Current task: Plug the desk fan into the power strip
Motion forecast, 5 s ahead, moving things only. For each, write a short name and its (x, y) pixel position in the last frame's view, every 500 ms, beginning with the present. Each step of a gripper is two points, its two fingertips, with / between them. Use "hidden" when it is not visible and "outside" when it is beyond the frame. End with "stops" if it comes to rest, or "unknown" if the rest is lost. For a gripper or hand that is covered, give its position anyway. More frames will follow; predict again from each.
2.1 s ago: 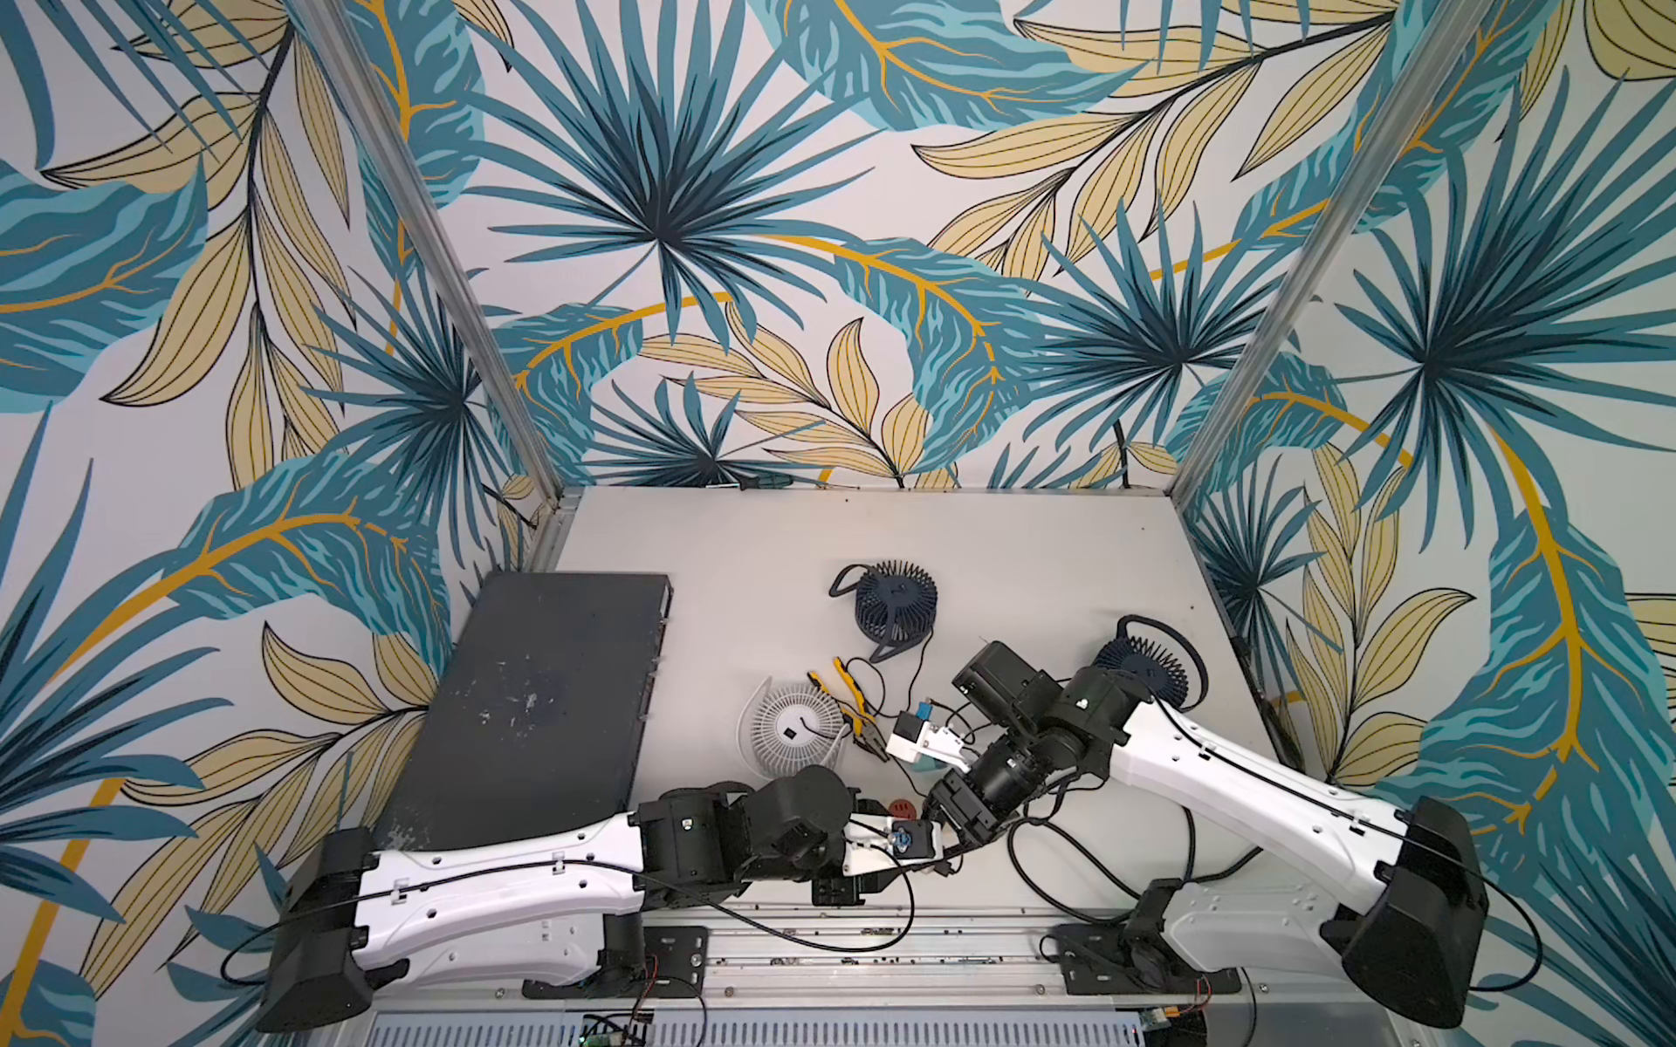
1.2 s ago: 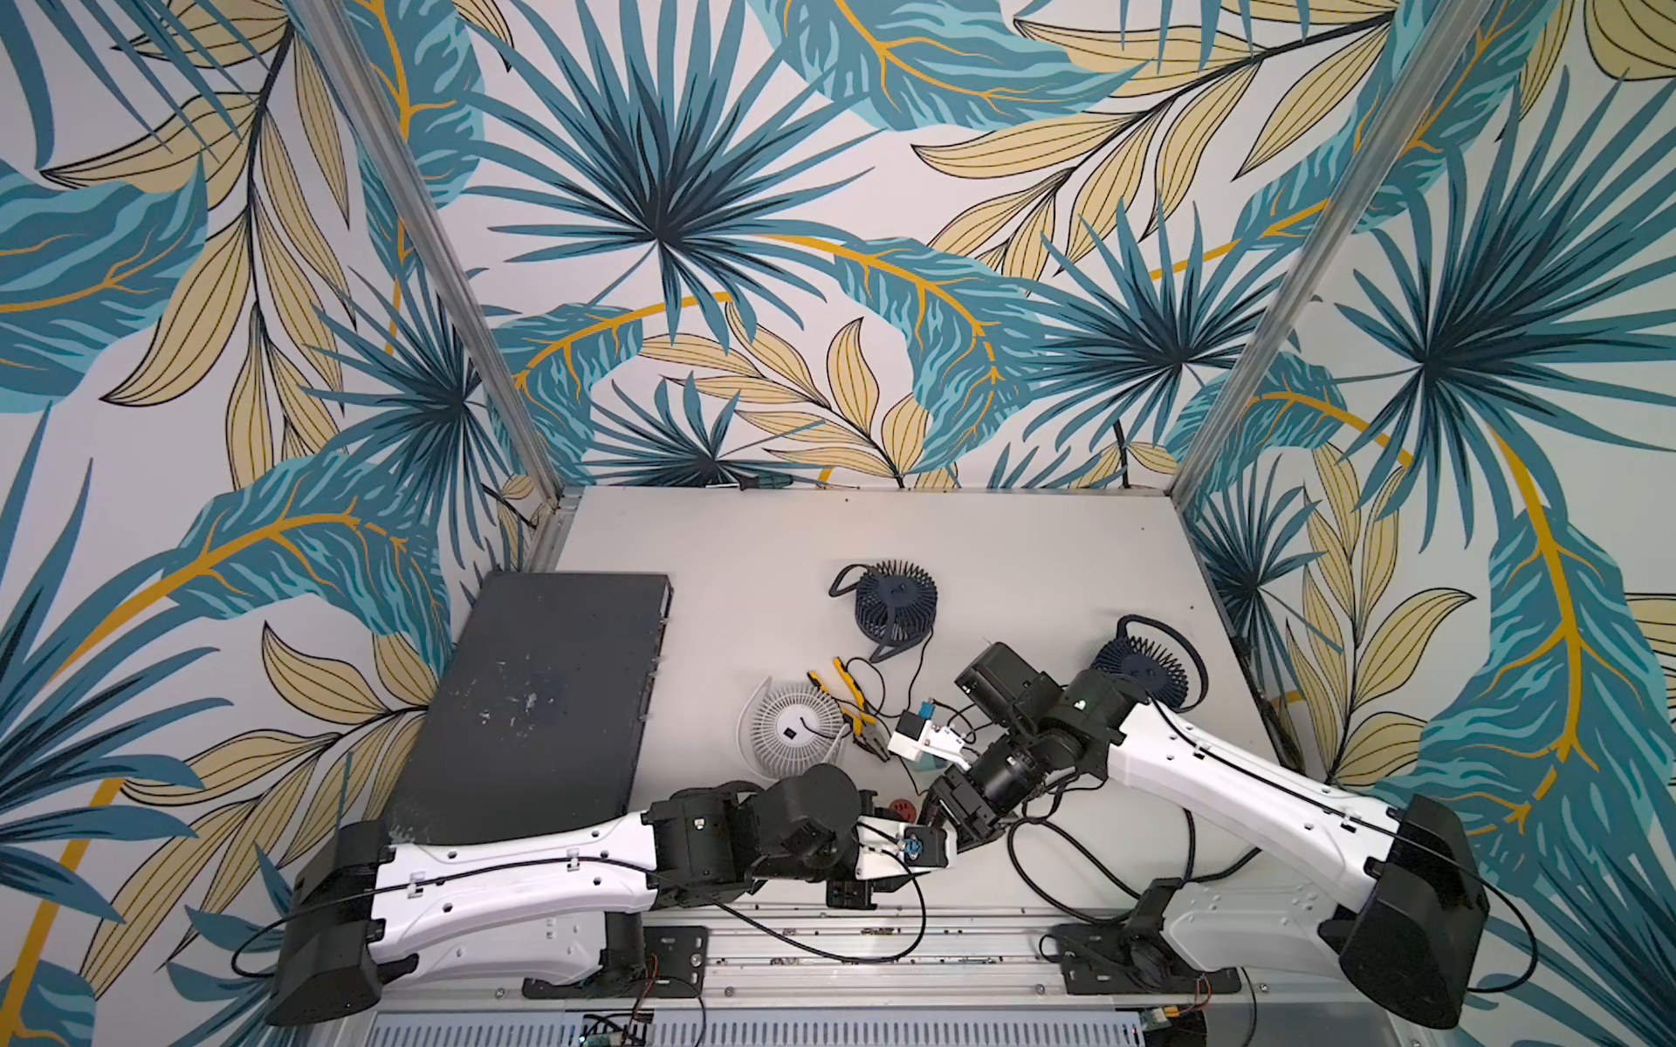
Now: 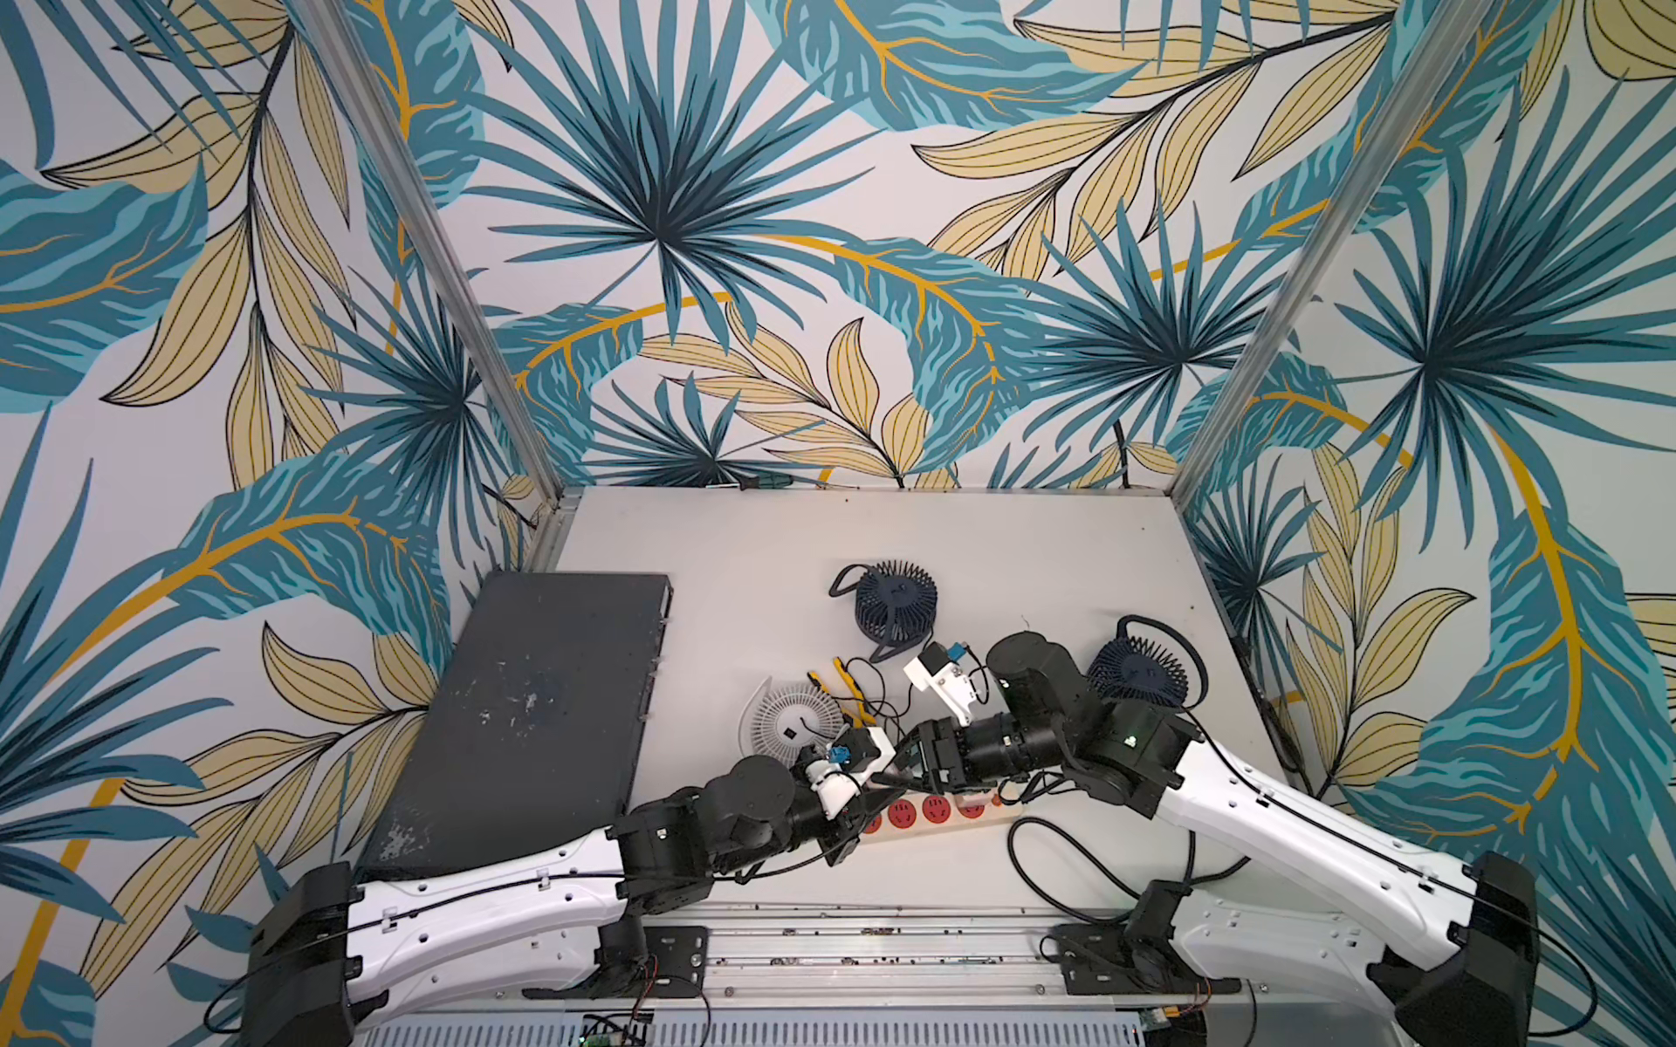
robot's left gripper: (892, 765)/(905, 787) (876, 743)/(913, 798) (822, 793)/(863, 817) (815, 812)/(857, 831) stops
robot's right gripper: (872, 774)/(894, 776) (886, 765)/(907, 764) (908, 799)/(935, 799) (899, 792)/(926, 792) (900, 798)/(927, 798) (894, 805)/(923, 804) stops

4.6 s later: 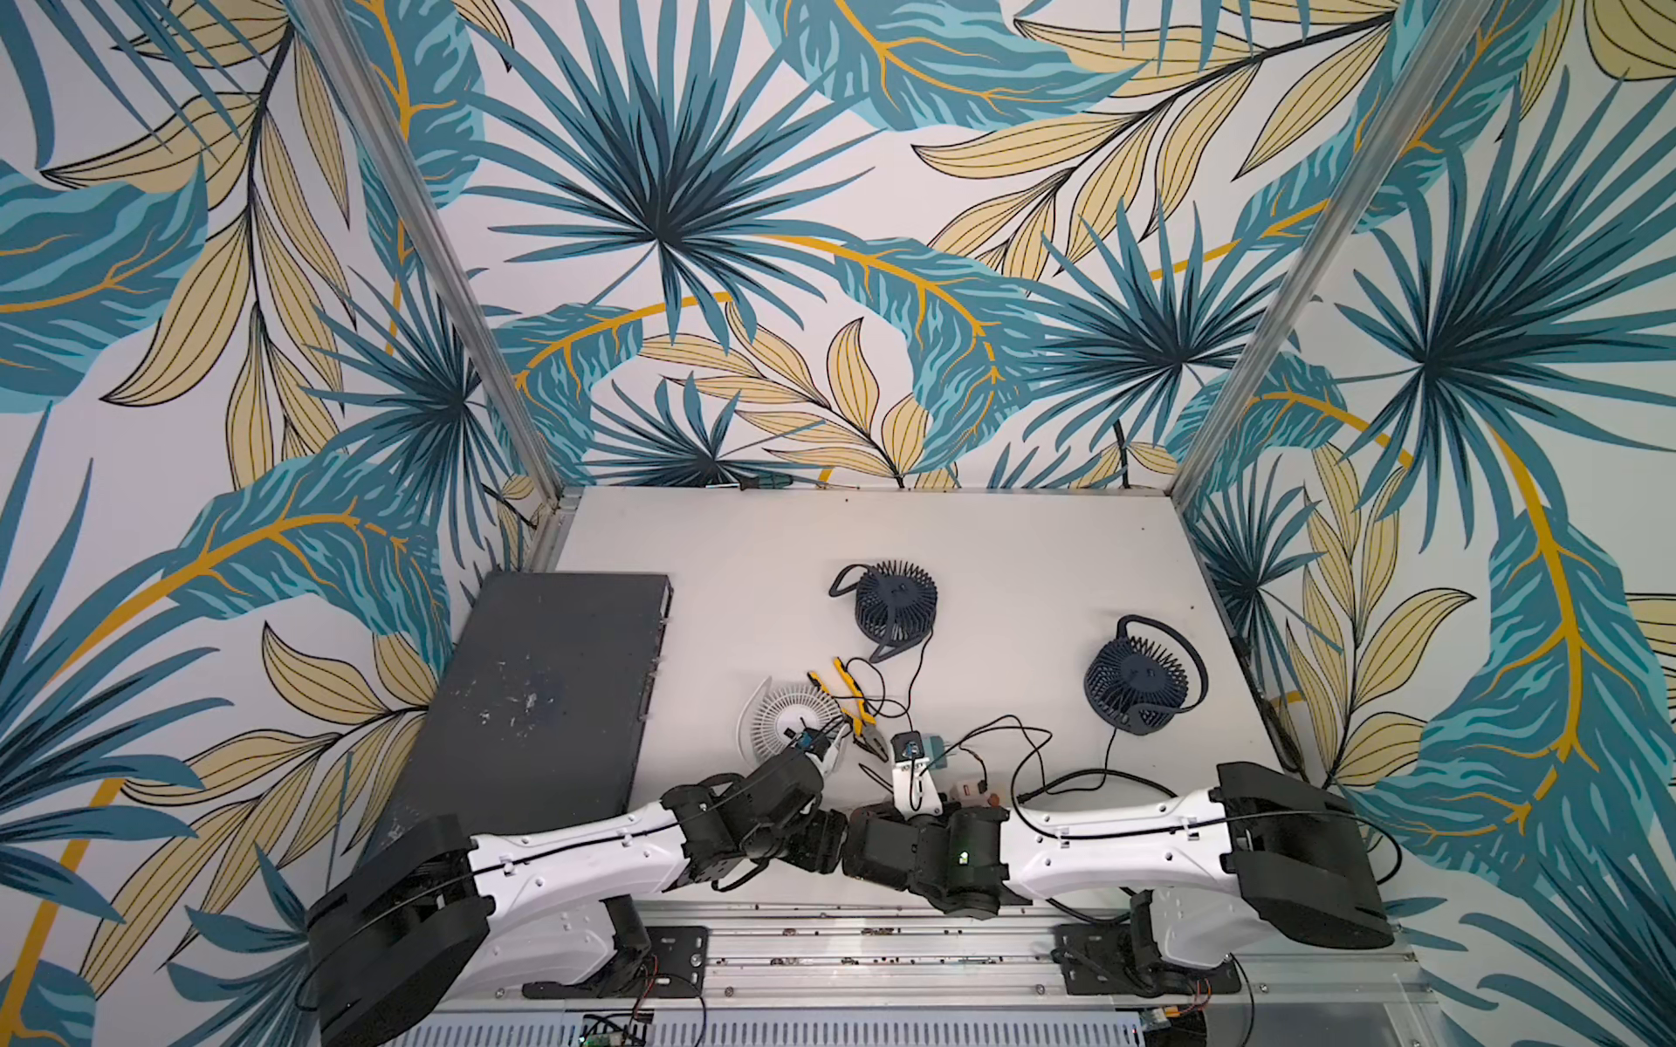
teal plug adapter: hidden hidden hidden hidden (917, 756) hidden hidden hidden hidden hidden (886, 623)
robot's left gripper: (811, 823)/(852, 838) (811, 824)/(852, 838) (808, 823)/(850, 837) (805, 800)/(852, 820) (803, 768)/(854, 796) (791, 768)/(843, 791) (777, 771)/(830, 789) (772, 769)/(826, 785) (775, 693)/(834, 706) (812, 669)/(870, 672) (844, 646)/(900, 643)
robot's right gripper: (886, 815)/(916, 809) (884, 813)/(914, 808) (888, 819)/(917, 815) (876, 778)/(932, 775) (913, 737)/(968, 728) (903, 771)/(942, 729) (909, 763)/(928, 729) (917, 770)/(929, 746) (878, 670)/(901, 657) (860, 605)/(880, 611) (867, 603)/(883, 614)

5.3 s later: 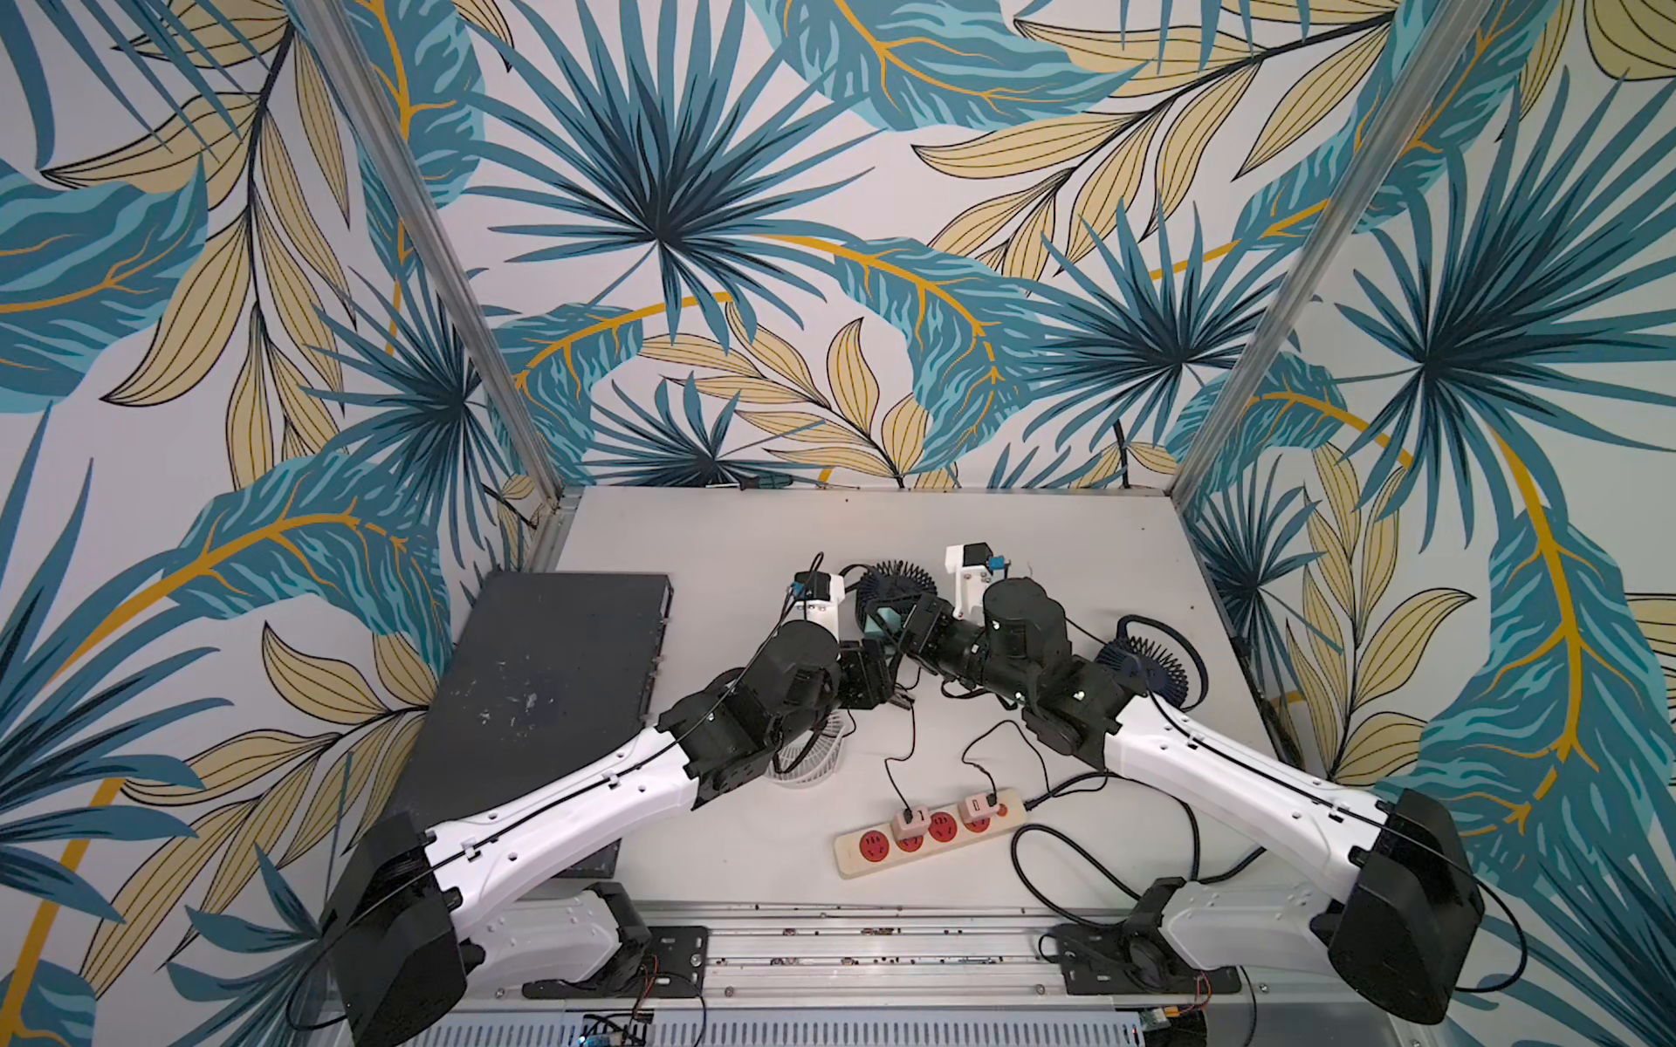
teal plug adapter: (888, 623) (886, 653) (884, 683) (882, 705) (881, 715) (886, 732) (900, 730) (912, 717) (922, 712) hidden hidden
cream power strip with red sockets: (930, 832) (930, 832) (930, 832) (930, 832) (930, 832) (930, 832) (930, 832) (930, 832) (932, 797) (933, 784) (934, 780)
robot's left gripper: (858, 644)/(900, 642) (875, 655)/(894, 658) (867, 681)/(883, 697) (876, 711)/(889, 731) (878, 718)/(890, 739) (846, 725)/(883, 781) (822, 792)/(865, 854) (845, 809)/(880, 876) (862, 819)/(880, 852) (863, 774)/(906, 825) (832, 801)/(869, 818)
robot's right gripper: (869, 607)/(884, 619) (874, 626)/(889, 643) (889, 642)/(919, 659) (880, 702)/(899, 712) (885, 717)/(896, 725) (885, 725)/(899, 729) (910, 735)/(929, 739) (918, 720)/(937, 725) (924, 716)/(943, 721) (930, 725)/(953, 727) (885, 765)/(912, 758)

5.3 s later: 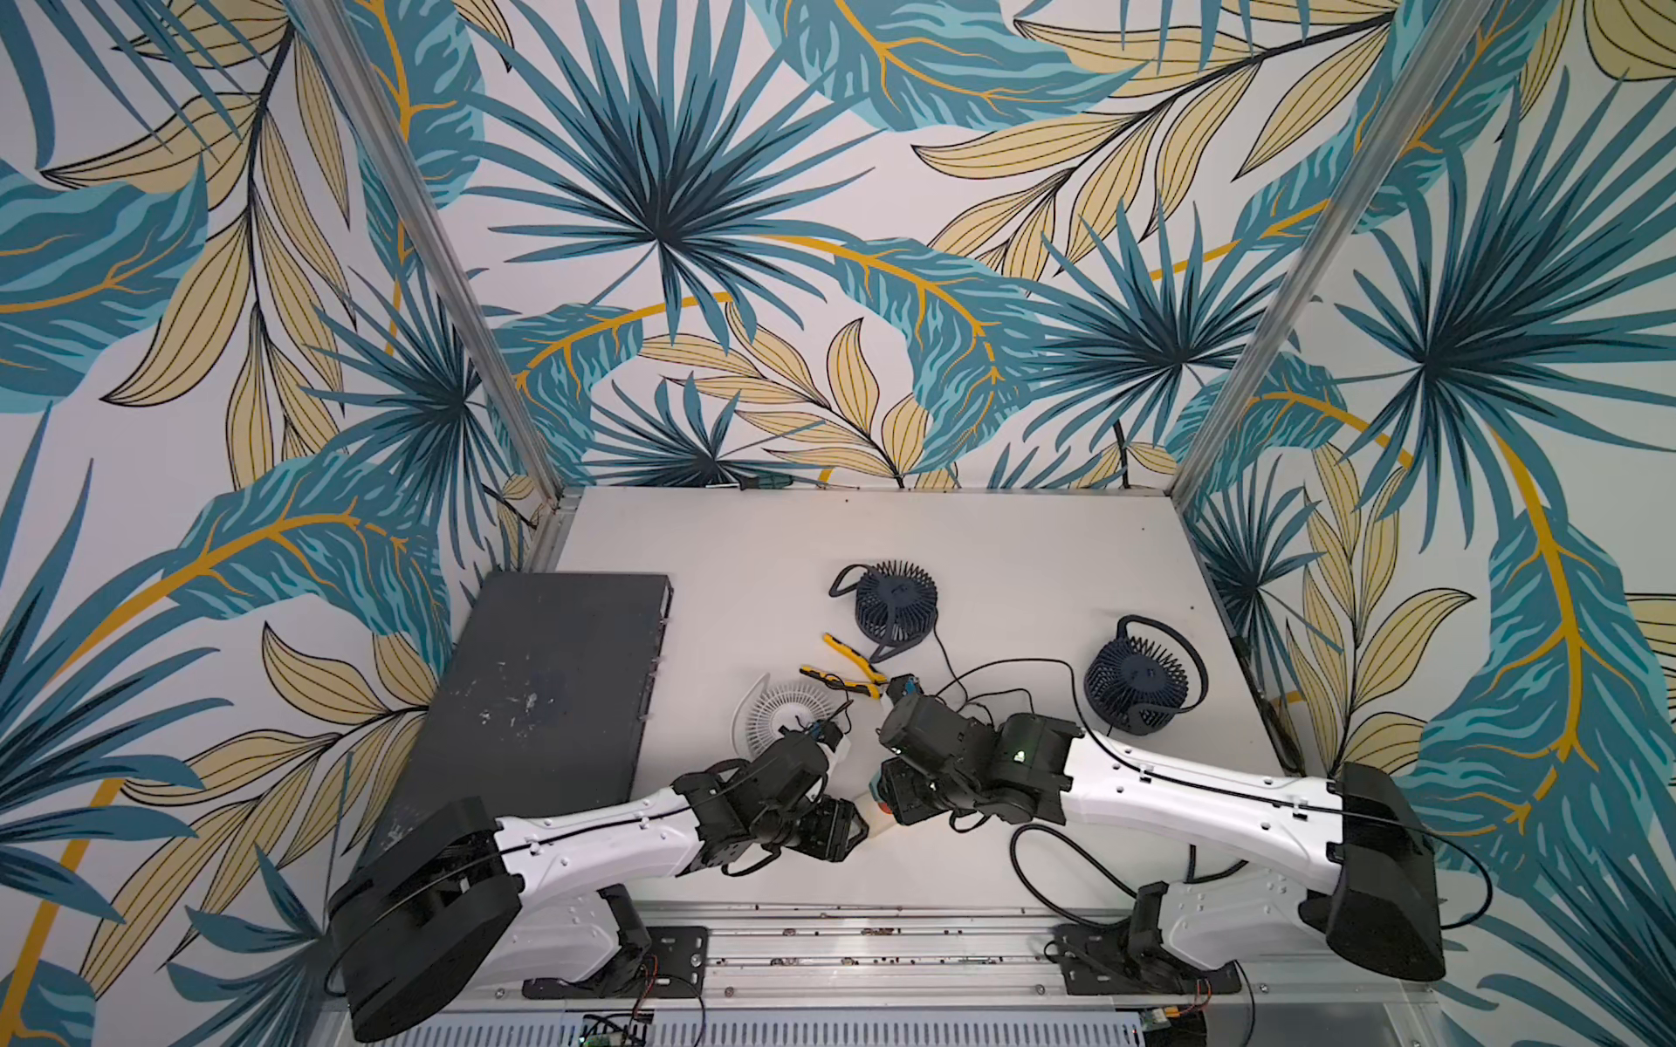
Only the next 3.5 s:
robot's left gripper: (833, 821)/(866, 831) (841, 812)/(872, 820) (846, 812)/(871, 818) (849, 812)/(869, 817) (845, 811)/(865, 816) (830, 807)/(861, 816) (812, 720)/(870, 761) (595, 643)/(668, 628)
robot's right gripper: (882, 789)/(909, 780) (884, 789)/(911, 778) (883, 792)/(909, 780) (883, 802)/(909, 788) (880, 805)/(905, 790) (876, 805)/(903, 790) (875, 725)/(939, 703) (1070, 631)/(1131, 654)

